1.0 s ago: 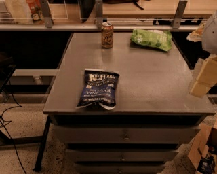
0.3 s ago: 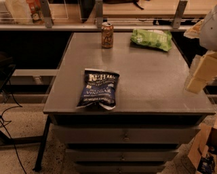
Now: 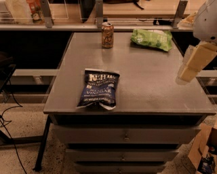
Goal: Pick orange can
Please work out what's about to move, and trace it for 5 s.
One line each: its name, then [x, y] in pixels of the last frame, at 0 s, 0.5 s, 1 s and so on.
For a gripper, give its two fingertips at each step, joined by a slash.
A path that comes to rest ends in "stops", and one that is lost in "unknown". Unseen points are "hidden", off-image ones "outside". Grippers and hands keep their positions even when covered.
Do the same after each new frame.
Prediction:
robot gripper: [180, 82]/[178, 26] [170, 62]/[173, 11] [155, 51]/[164, 5] [144, 47]/[155, 5] [138, 42]/[151, 2] [131, 35]/[146, 1] [123, 33]/[140, 3] [117, 32]/[135, 7] [114, 36]/[131, 14] [110, 38]/[126, 15] [106, 40]/[121, 16]

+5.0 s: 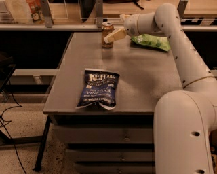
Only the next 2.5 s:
orange can: [107, 35] [107, 35] [107, 35] [106, 36] [109, 32] [112, 29]
robot gripper: [106, 40]/[121, 16] [102, 40]/[117, 18] [99, 39]/[112, 20] [100, 36]/[107, 24] [104, 32]/[110, 21] [107, 28]/[115, 17]

